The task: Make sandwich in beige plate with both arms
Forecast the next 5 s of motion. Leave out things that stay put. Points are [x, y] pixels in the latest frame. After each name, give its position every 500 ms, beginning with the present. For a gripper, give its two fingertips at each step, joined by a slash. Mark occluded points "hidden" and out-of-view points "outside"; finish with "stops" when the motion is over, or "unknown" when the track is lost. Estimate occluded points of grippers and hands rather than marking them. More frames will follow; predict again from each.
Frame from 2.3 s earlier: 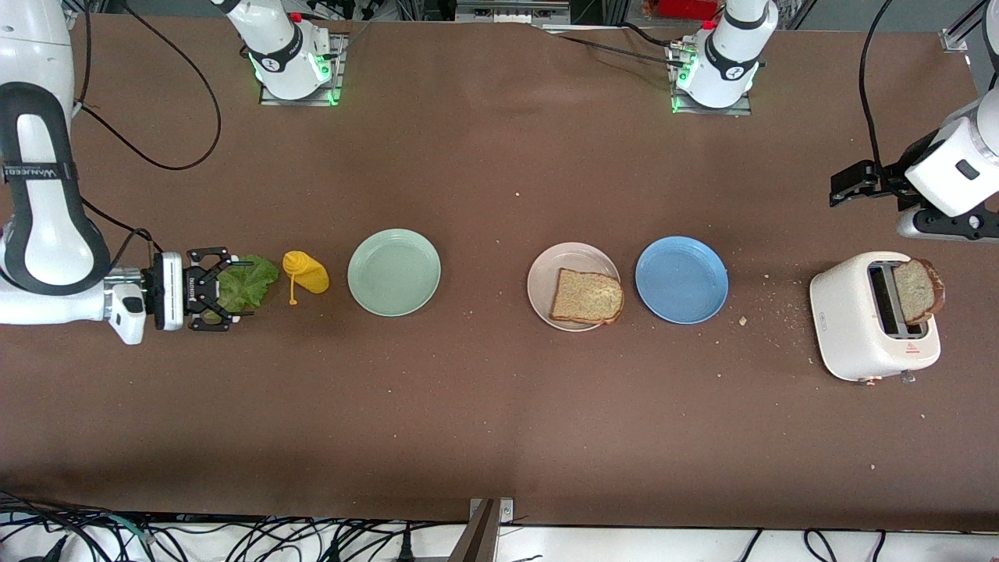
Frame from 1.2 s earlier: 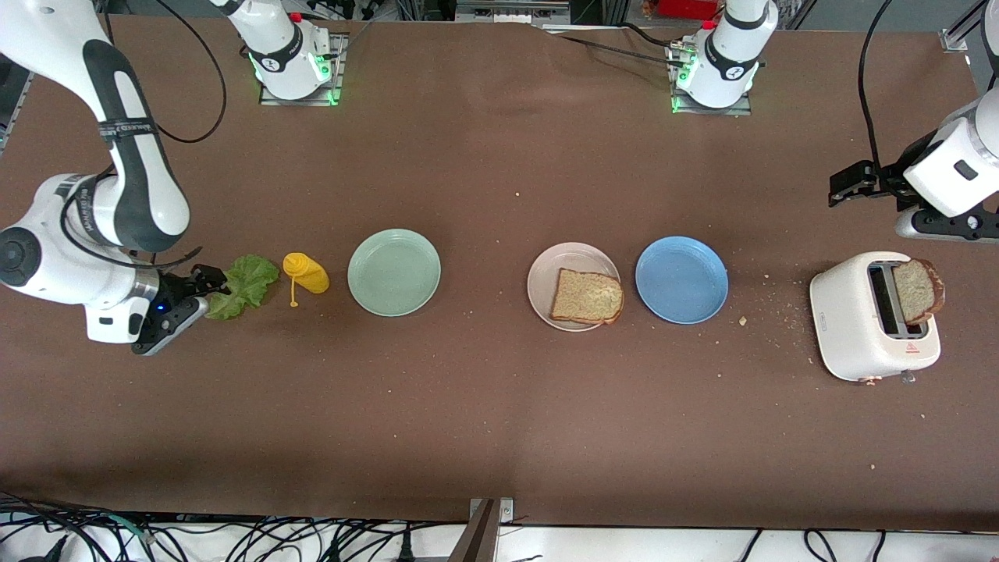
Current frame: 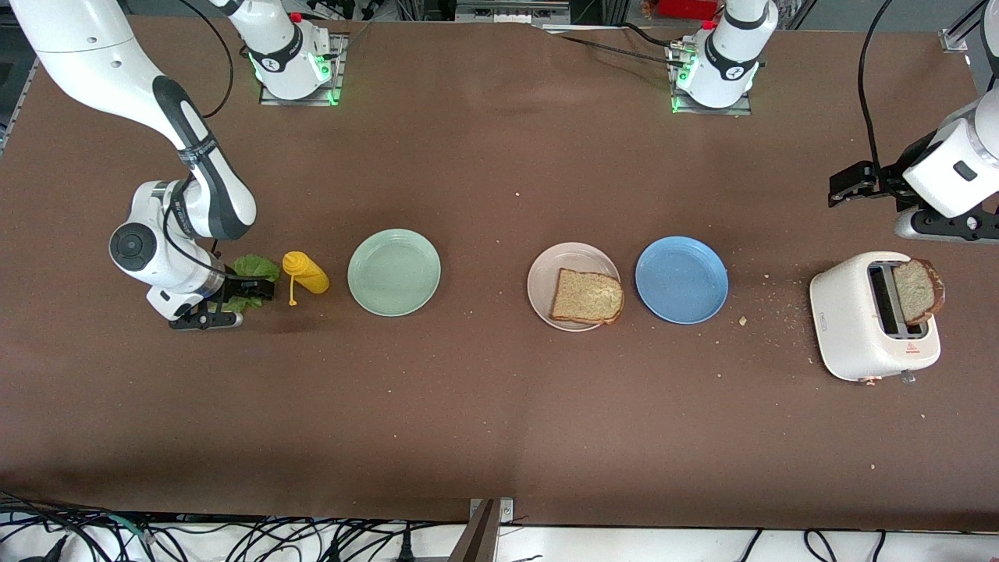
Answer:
green lettuce leaf: [245, 283] [248, 279] [247, 279] [232, 279] [246, 249] [333, 223] [464, 247] [543, 264] [568, 270] [570, 277] [570, 279]
robot's right gripper: [226, 299]/[265, 297] [236, 302]/[258, 300] [239, 301]/[243, 301] [222, 297]/[226, 297] [215, 278]/[221, 277] [322, 239]/[328, 237] [471, 256]/[475, 254] [548, 282]/[552, 280] [565, 282]/[569, 281] [565, 292]/[569, 290] [565, 293]/[569, 292]

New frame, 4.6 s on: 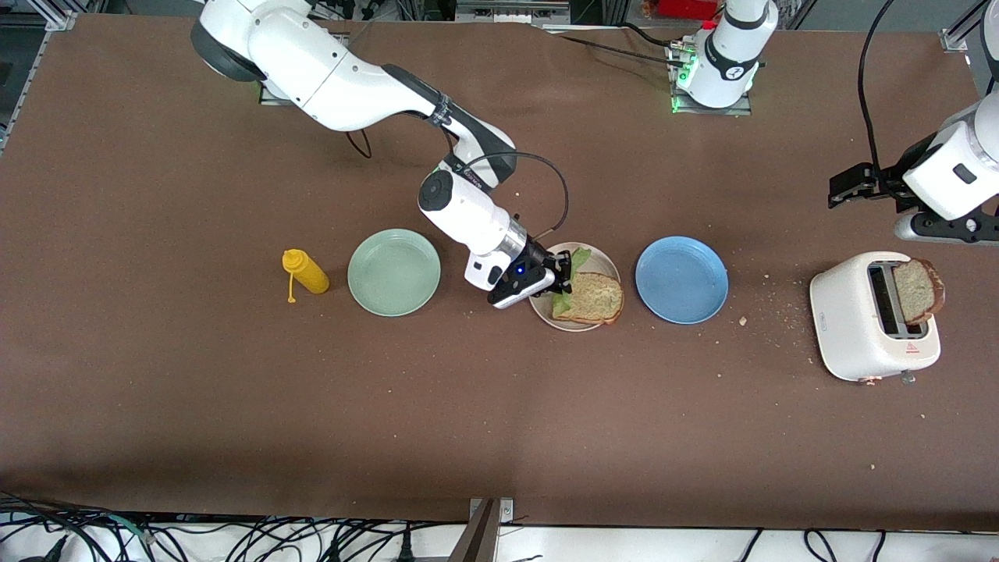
robot's right gripper: [564, 293]/[568, 291] [565, 293]/[569, 291] [557, 299]/[576, 289] [546, 303]/[583, 285] [492, 298]/[532, 283] [368, 270]/[414, 259] [247, 245]/[298, 242] [150, 224]/[208, 222] [97, 189]/[160, 191] [92, 186]/[154, 188] [89, 196]/[152, 198]

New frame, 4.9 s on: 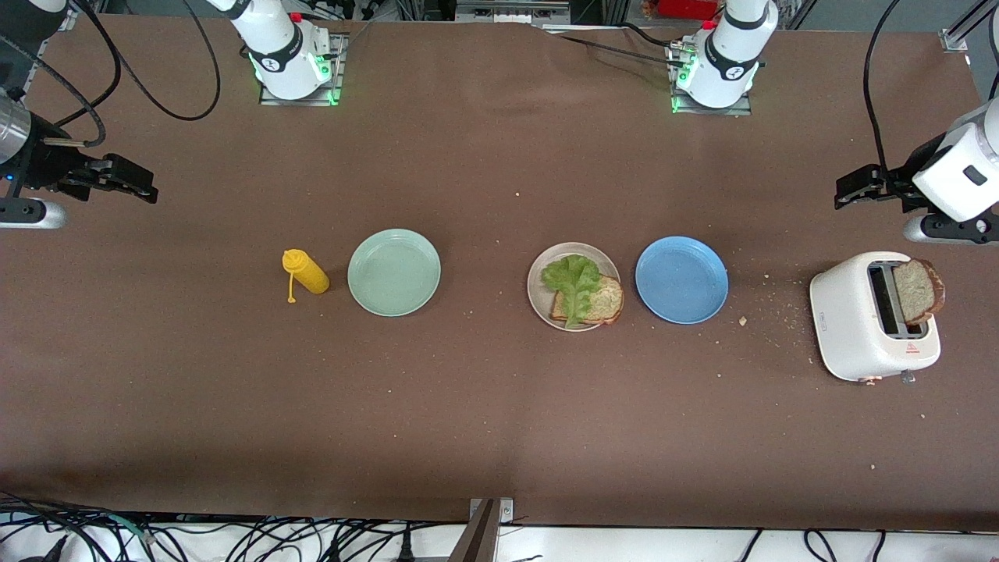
bread slice with dark crust: [915, 292] [915, 292] [915, 292] [915, 292] [915, 292] [915, 292] [915, 292] [918, 291] [916, 286] [889, 272] [807, 276]
robot's left gripper: [839, 202]/[901, 205] [889, 214]/[950, 213] [948, 236]/outside [972, 248]/outside [950, 279]/outside [924, 290]/[967, 286] [918, 286]/[933, 285] [926, 283]/[931, 283] [936, 267]/[941, 267] [908, 258]/[913, 258] [827, 260]/[831, 260]

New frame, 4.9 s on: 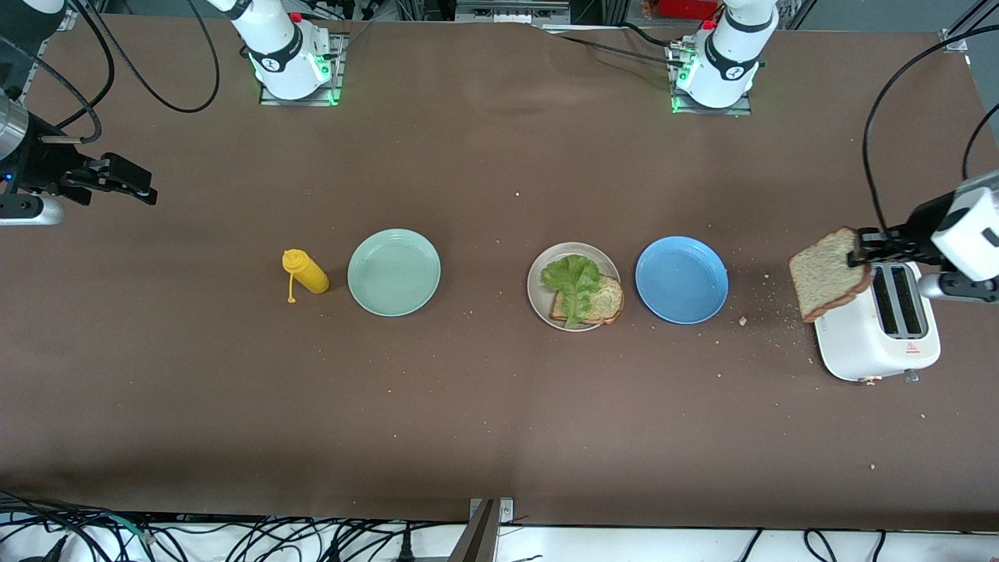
bread slice with dark crust: [829, 273] [746, 284] [675, 290] [641, 283] [608, 276] [580, 273] [577, 284] [581, 293] stops
robot's left gripper: [852, 260]/[856, 260] [750, 267]/[753, 267] [676, 289]/[679, 290] [625, 297]/[627, 298] [587, 274]/[588, 275] [603, 267]/[604, 269] [597, 280]/[600, 286] [618, 284]/[629, 306] [653, 292]/[666, 317] [713, 293]/[740, 319] [762, 267]/[813, 287]

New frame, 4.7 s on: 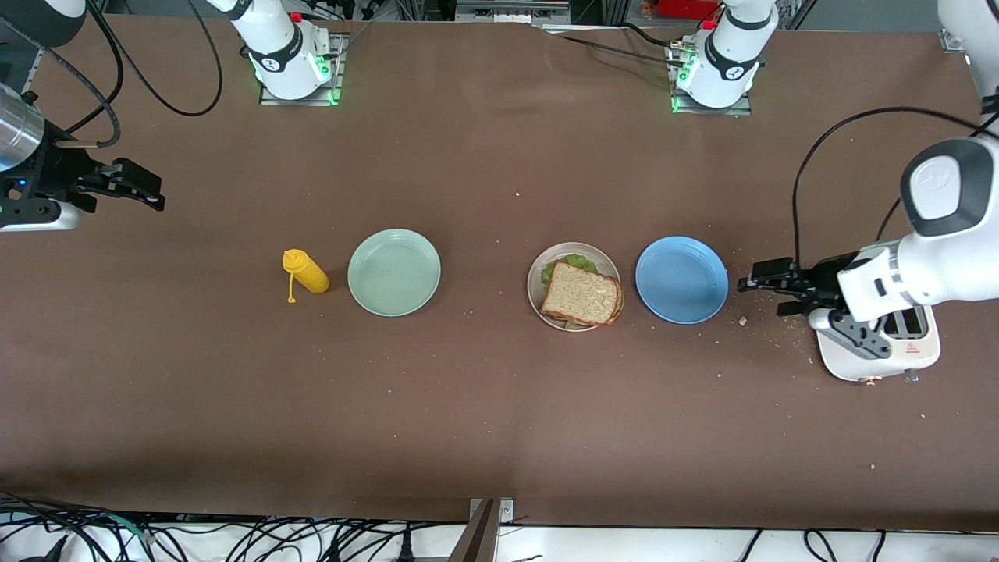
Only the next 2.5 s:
robot's left gripper: [742, 285]/[779, 307] [787, 253]/[846, 269] [818, 228]/[882, 234] [801, 211]/[862, 219] stops

